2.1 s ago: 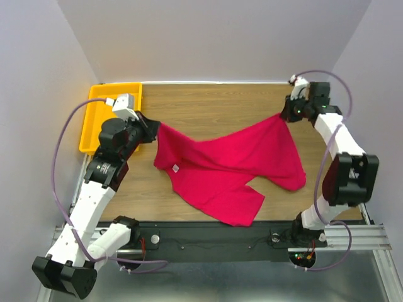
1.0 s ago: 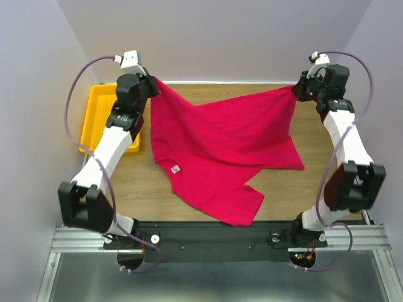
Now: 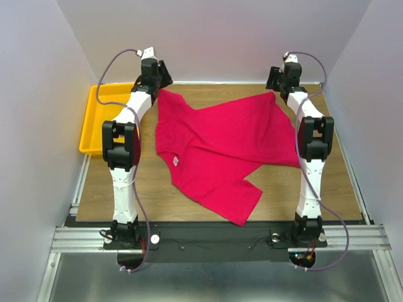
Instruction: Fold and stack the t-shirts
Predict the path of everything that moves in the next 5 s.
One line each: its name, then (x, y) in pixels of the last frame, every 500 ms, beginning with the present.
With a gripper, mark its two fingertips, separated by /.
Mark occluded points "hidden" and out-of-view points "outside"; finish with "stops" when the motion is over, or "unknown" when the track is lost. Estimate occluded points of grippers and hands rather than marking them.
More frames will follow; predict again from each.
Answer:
robot's left gripper: (162, 80)/(170, 77) (156, 106)/(168, 102) (183, 185)/(193, 178) (190, 194)/(202, 188) (191, 205)/(204, 202) (202, 199)/(202, 199) (185, 196)/(185, 196) (182, 203)/(185, 202) (178, 198)/(187, 196) (177, 202)/(186, 200) (179, 208)/(187, 206)
robot's right gripper: (270, 83)/(282, 84) (300, 119)/(319, 115) (291, 162)/(307, 158) (294, 162)/(309, 158) (293, 163)/(306, 160) (297, 163)/(299, 162) (312, 163)/(312, 163) (305, 168)/(316, 165) (305, 168)/(316, 164) (303, 179)/(313, 174) (302, 179)/(313, 175)

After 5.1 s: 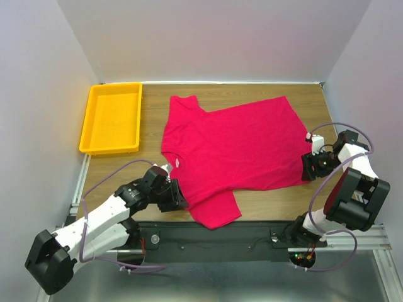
robot's left gripper: (180, 208)/(188, 205) (185, 205)/(186, 205) (180, 170)/(180, 170) (176, 163)/(181, 161) (168, 142)/(179, 139) (168, 99)/(177, 95) (170, 96)/(178, 92) (168, 98)/(176, 93) (169, 100)/(176, 96) (173, 100)/(174, 99) (169, 99)/(178, 94)
robot's right gripper: (302, 179)/(313, 175) (302, 179)/(312, 175) (300, 178)/(309, 175) (299, 177)/(308, 174) (301, 147)/(311, 145) (294, 106)/(302, 107) (283, 99)/(292, 102) (281, 96)/(290, 100) stops

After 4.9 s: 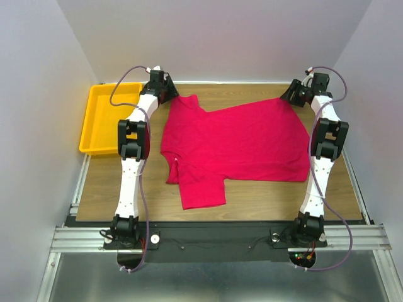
robot's left gripper: (170, 99)/(178, 95) (174, 99)/(178, 97) (180, 99)/(180, 99) (174, 96)/(174, 96) (179, 121)/(179, 121) (172, 110)/(179, 109) (173, 114)/(180, 113) (174, 117)/(181, 116) (178, 118)/(178, 118) (178, 114)/(178, 114) (183, 115)/(189, 116)

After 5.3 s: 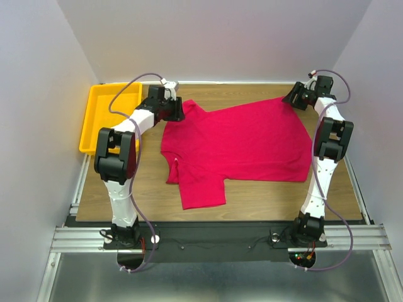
red t-shirt: (232, 147) (232, 147) (232, 147) (232, 147) (232, 147) (232, 147) (232, 147) (232, 147) (232, 147) (232, 147) (239, 137)
robot's left gripper: (177, 117)/(184, 117) (168, 111)/(174, 110) (172, 118)/(177, 117) (173, 119)/(178, 117) (176, 119)/(176, 119) (175, 107)/(175, 107) (174, 106)/(174, 106) (173, 103)/(173, 103) (173, 104)/(173, 104) (173, 103)/(173, 103) (167, 87)/(167, 87)
robot's right gripper: (283, 101)/(290, 105) (283, 101)/(291, 105) (283, 101)/(291, 105) (283, 101)/(291, 105) (283, 101)/(291, 105) (284, 101)/(291, 105) (286, 89)/(295, 93) (282, 95)/(290, 99) (279, 95)/(284, 98) (283, 97)/(283, 97) (302, 78)/(302, 78)

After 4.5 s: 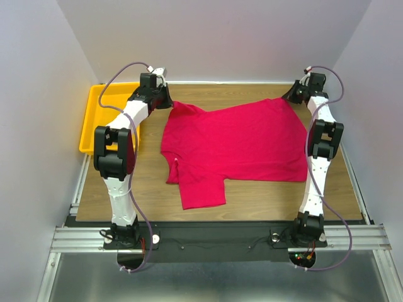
red t-shirt: (232, 147) (239, 137) (229, 121) (231, 85) (232, 81) (230, 121) (228, 157) (229, 169) (230, 166) stops
robot's left gripper: (173, 103)/(173, 103) (167, 87)/(167, 87) (152, 68)/(152, 68) (122, 25)/(122, 25) (53, 3)/(53, 3) (33, 25)/(33, 25) (150, 76)/(150, 76) (169, 91)/(169, 91) stops
robot's right gripper: (283, 97)/(283, 97) (302, 78)/(302, 78) (309, 62)/(309, 62) (352, 20)/(352, 20) outside outside (321, 95)/(321, 95) (299, 113)/(299, 113) (297, 104)/(297, 104) (293, 103)/(293, 103) (293, 104)/(293, 104)

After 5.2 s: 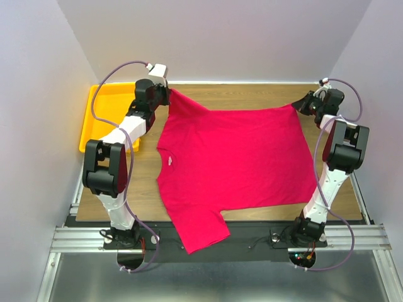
robot's left gripper: (169, 90)/(169, 90) (170, 95)/(170, 95) (168, 100)/(168, 100) (166, 101)/(166, 101) (165, 106)/(165, 106) (164, 111)/(164, 111) (166, 117)/(166, 117) (167, 121)/(167, 121) (170, 125)/(170, 125) (171, 128)/(171, 128) (172, 131)/(172, 131)
robot's right gripper: (293, 104)/(293, 104) (297, 107)/(297, 107) (296, 110)/(296, 110) (296, 109)/(296, 109) (297, 111)/(297, 111) (298, 111)/(298, 111) stops

